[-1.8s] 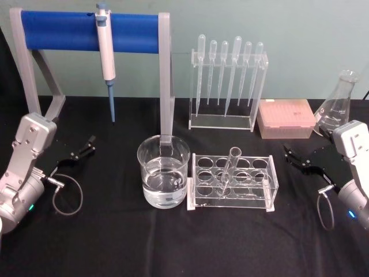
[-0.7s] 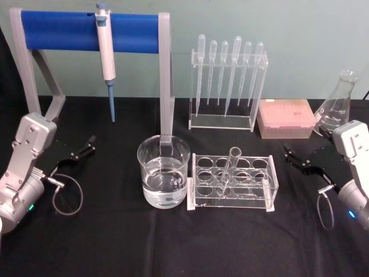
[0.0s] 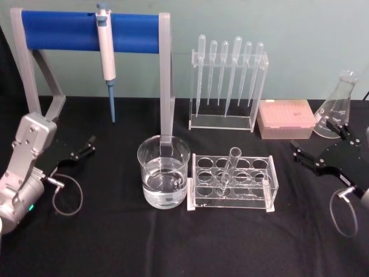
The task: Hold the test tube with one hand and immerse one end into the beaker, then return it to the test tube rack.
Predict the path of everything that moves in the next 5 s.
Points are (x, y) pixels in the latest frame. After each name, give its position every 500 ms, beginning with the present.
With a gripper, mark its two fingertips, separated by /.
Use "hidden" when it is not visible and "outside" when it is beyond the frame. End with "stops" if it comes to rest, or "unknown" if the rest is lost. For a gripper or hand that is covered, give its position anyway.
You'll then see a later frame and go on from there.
glass test tube: (228, 172) (228, 172) (228, 172) (228, 172) (228, 172) (228, 172) (228, 172) (229, 172) (231, 168) (236, 150) (241, 133)
robot's right gripper: (293, 146)/(328, 125) (287, 177)/(316, 150) (261, 198)/(284, 167) (235, 191)/(259, 158) (222, 179)/(246, 149) (215, 178)/(239, 148) (215, 176)/(237, 149) (221, 169)/(232, 155) (225, 166)/(231, 159) (236, 147)/(241, 140) (237, 122)/(242, 115)

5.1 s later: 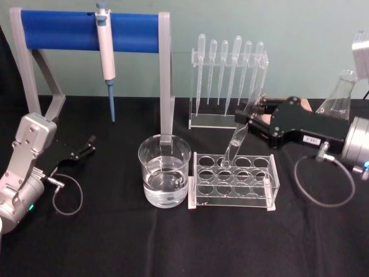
glass test tube: (242, 129) (248, 125) (250, 122) stops
robot's right gripper: (239, 118)/(243, 111) (246, 111)/(250, 104) stops

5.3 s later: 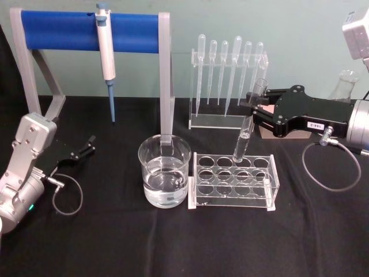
glass test tube: (250, 121) (250, 121) (249, 120) (226, 107) (189, 105) (172, 126) (170, 143) (170, 148) (169, 150) stops
robot's right gripper: (244, 110)/(249, 103) (244, 110)/(249, 103) (244, 110)/(249, 103) (224, 98)/(229, 90) (177, 89)/(181, 81) (164, 115)/(168, 107) (162, 137)/(166, 129) (162, 140)/(166, 132) (160, 143)/(164, 135) stops

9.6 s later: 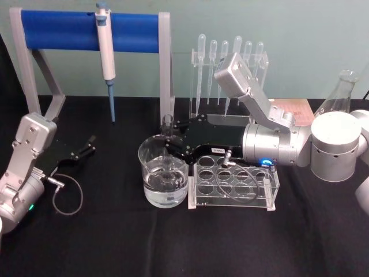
glass test tube: (167, 151) (167, 151) (167, 151) (167, 151) (167, 151) (167, 151) (167, 151) (167, 151) (168, 128) (174, 107) (201, 115)
robot's right gripper: (160, 143)/(164, 135) (160, 143)/(164, 135) (160, 143)/(164, 135) (160, 143)/(164, 135) (160, 143)/(164, 135) (160, 143)/(164, 135) (160, 143)/(164, 135) (160, 143)/(164, 135) (159, 134)/(163, 126) (164, 86)/(169, 77) (198, 78)/(204, 70)

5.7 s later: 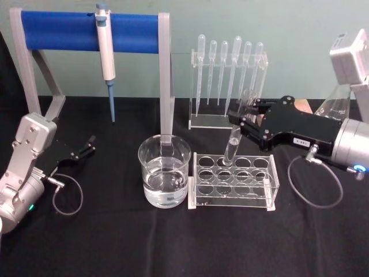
glass test tube: (238, 128) (236, 139) (235, 149) (234, 155) (233, 161) (233, 163) (232, 165) (230, 170) stops
robot's right gripper: (233, 119)/(238, 112) (229, 133)/(235, 125) (230, 141)/(235, 134) (229, 147)/(234, 140) (227, 153)/(232, 146) (227, 155)/(232, 148) (226, 156)/(232, 146) (220, 163)/(237, 139) (224, 128)/(250, 99) (272, 95)/(310, 81) (294, 106)/(334, 99)

